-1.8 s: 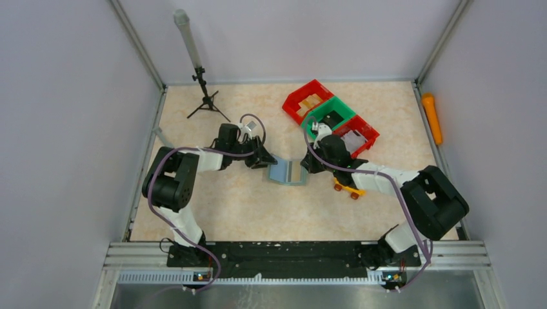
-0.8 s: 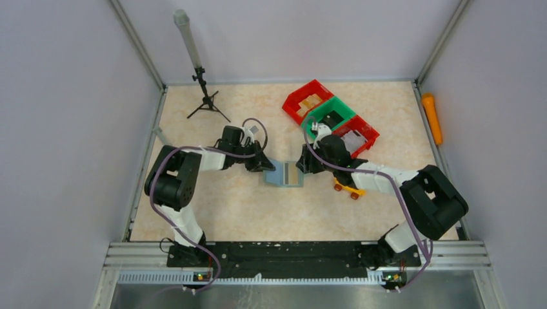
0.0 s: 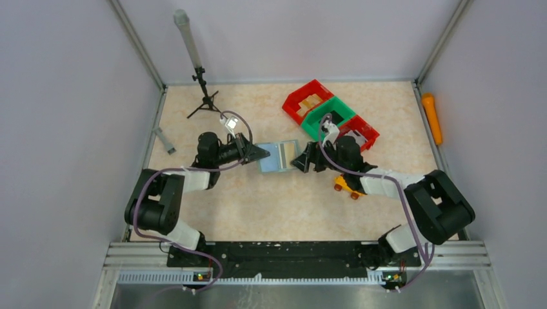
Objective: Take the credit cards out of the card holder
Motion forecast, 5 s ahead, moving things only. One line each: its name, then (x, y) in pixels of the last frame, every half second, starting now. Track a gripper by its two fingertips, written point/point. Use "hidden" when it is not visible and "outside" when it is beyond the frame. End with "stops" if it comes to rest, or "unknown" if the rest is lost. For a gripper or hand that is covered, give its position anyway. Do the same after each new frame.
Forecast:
light blue card holder: (279, 156) (279, 153) (278, 152) (278, 152) (278, 153) (281, 155) (286, 158) (289, 164) (286, 169) (290, 175) (295, 170)
gold credit card: (288, 154) (289, 151) (289, 151) (288, 152) (287, 153) hidden hidden (286, 163) (285, 171) (283, 178) (288, 172)
robot's left gripper: (269, 153)/(269, 153) (268, 150)/(269, 150) (268, 150)/(268, 150) (269, 148)/(269, 148) (269, 149)/(269, 149) (272, 151)/(272, 151) (279, 156)/(279, 156) (284, 160)/(284, 160) (280, 156)/(282, 156) (278, 157)/(282, 156) (272, 159)/(281, 158)
robot's right gripper: (292, 162)/(306, 158) (297, 157)/(300, 155) (297, 157)/(298, 156) (296, 159)/(298, 158) (292, 161)/(299, 157) (291, 162)/(298, 156) (285, 171)/(292, 164) (284, 171)/(291, 165) (289, 168)/(291, 167) (291, 167)/(291, 167) (295, 160)/(296, 160)

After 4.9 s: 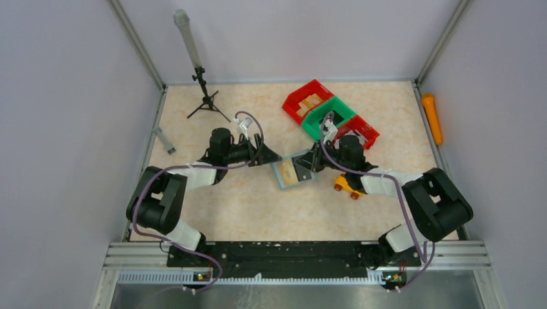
light blue card holder: (294, 170) (298, 167) (298, 165) (295, 164) (292, 163) stops
gold credit card: (287, 172) (291, 170) (291, 167) (287, 165) stops
robot's left gripper: (273, 159)/(282, 158) (275, 162)/(283, 160) (287, 162)/(287, 162) stops
robot's right gripper: (295, 161)/(296, 161) (299, 159)/(300, 159) (301, 156)/(301, 156) (304, 157)/(311, 155) (299, 158)/(304, 154) (290, 163)/(295, 160) (289, 162)/(293, 159) (290, 160)/(291, 159) (293, 161)/(293, 161) (294, 160)/(295, 160) (296, 159)/(296, 157)

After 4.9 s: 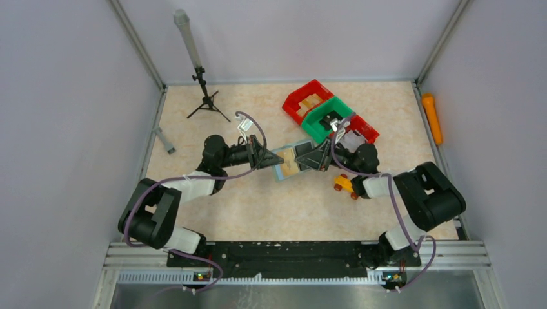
light blue card holder: (293, 160) (293, 160) (292, 160) (292, 160) (290, 160) (291, 160) (289, 157) (286, 157) (285, 160) (277, 159) (271, 158)
gold credit card: (288, 162) (288, 162) (289, 161) (291, 160) (291, 161) (290, 161) (294, 157) (294, 157) (295, 158) (310, 148) hidden
robot's left gripper: (283, 160)/(284, 160) (284, 160)/(284, 160) (284, 159)/(284, 159) (284, 159)/(284, 159) (284, 159)/(284, 159) (284, 159)/(284, 159) (281, 156)/(281, 156) (280, 157)/(280, 157) (280, 159)/(280, 159) (269, 156)/(269, 156) (266, 156)/(266, 156)
robot's right gripper: (296, 158)/(296, 157) (296, 159)/(296, 159) (297, 158)/(297, 158) (298, 157)/(299, 157) (296, 162)/(297, 160) (296, 163)/(296, 163) (302, 156)/(302, 156) (300, 158)/(300, 158) (294, 162)/(294, 162) (309, 150)/(309, 150) (319, 126)/(319, 126)

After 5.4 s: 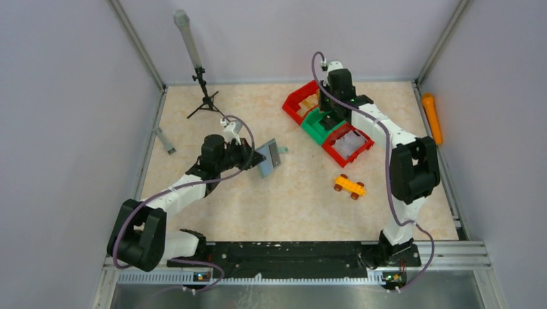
red bin with gold cards: (308, 102) (307, 103) (306, 107) (307, 116) (308, 122) (308, 122) (308, 122) (309, 122) (310, 119) stops
green bin: (327, 121) (327, 123) (327, 126) (333, 132) (337, 136) (336, 137) (336, 137) (337, 136) (338, 133) stops
red bin with silver cards: (348, 143) (348, 145) (350, 147) (359, 150) (365, 151) (365, 151) (365, 151) (365, 151) (368, 147) stops
robot's right gripper: (319, 102)/(319, 102) (318, 98)/(318, 98) (309, 98)/(309, 98) (312, 121)/(312, 121) (309, 118)/(309, 118) (307, 122)/(307, 122) (310, 119)/(313, 114) (305, 119)/(320, 106) (304, 127)/(323, 118) (309, 142)/(327, 140) (305, 151)/(318, 145)

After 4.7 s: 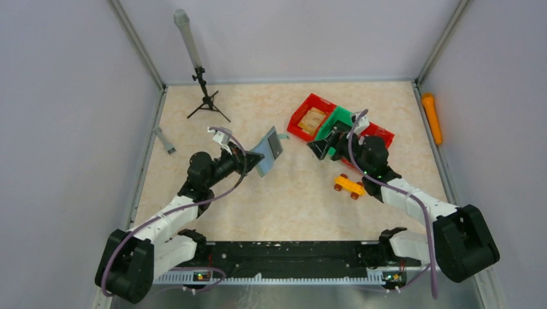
light blue card holder: (268, 151) (283, 161) (289, 160) (290, 160) (288, 159) (289, 157) (289, 158) (288, 159) stops
robot's left gripper: (263, 155)/(263, 155) (276, 164)/(276, 164) (279, 165)/(279, 165) (278, 163)/(278, 163) (274, 158)/(275, 159) (256, 153)/(267, 154) (281, 164)/(285, 165) (288, 163)/(291, 164) (289, 162)/(289, 162) (286, 159)/(286, 159) (283, 161)/(286, 161)
robot's right gripper: (309, 142)/(325, 139) (304, 155)/(316, 147) (301, 159)/(308, 148) (302, 159)/(303, 155) (303, 157)/(303, 157) (303, 156)/(303, 156) (302, 158)/(302, 158) (299, 158)/(299, 158) stops

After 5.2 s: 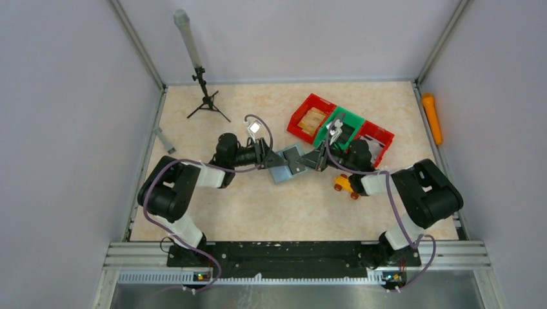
light blue card holder: (289, 163) (286, 174) (284, 179) (287, 180) (290, 181) (290, 181) (289, 180) (292, 168) (296, 153) (297, 147) (294, 147)
robot's left gripper: (285, 162)/(288, 162) (286, 162)/(286, 162) (283, 161)/(283, 161) (276, 164)/(276, 164) (276, 171)/(276, 171) (274, 172)/(274, 172) (275, 173)/(275, 173) (265, 164)/(272, 163) (268, 155)/(275, 156) (274, 155)/(277, 155) (277, 155)/(277, 155)
robot's right gripper: (295, 160)/(296, 160) (292, 159)/(293, 158) (291, 161)/(292, 160) (291, 166)/(302, 164) (296, 171)/(310, 170) (302, 175)/(318, 173) (299, 184)/(302, 184) (303, 167)/(303, 167) (306, 156)/(306, 156) stops

